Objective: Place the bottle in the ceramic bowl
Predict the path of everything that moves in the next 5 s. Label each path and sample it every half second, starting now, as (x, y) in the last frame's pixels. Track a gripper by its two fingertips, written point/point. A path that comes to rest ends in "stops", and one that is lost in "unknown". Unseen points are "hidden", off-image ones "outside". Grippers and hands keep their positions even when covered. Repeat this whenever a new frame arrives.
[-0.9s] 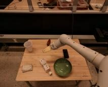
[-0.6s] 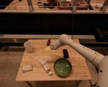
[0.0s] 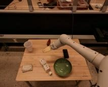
clear plastic bottle with white cap: (46, 66) (46, 66) (46, 66) (46, 66) (46, 66) (46, 66) (46, 66) (46, 66) (46, 66) (45, 65) (53, 62)
robot's right gripper: (50, 49)/(43, 52) (50, 49)/(43, 52) (50, 49)/(43, 52) (50, 49)/(43, 52) (53, 49)/(45, 54) (50, 54)/(42, 61) (49, 57)/(41, 64) (47, 61)/(39, 68) (47, 63)/(39, 69) (44, 63)/(41, 65) (51, 59)/(51, 59)

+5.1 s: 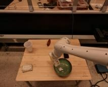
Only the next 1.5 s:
clear plastic bottle with white cap: (56, 61) (62, 65) (65, 67) (64, 66)
robot's right gripper: (53, 59)/(52, 59) (61, 63)/(60, 63) (63, 63)/(61, 64) (66, 61)/(58, 65)

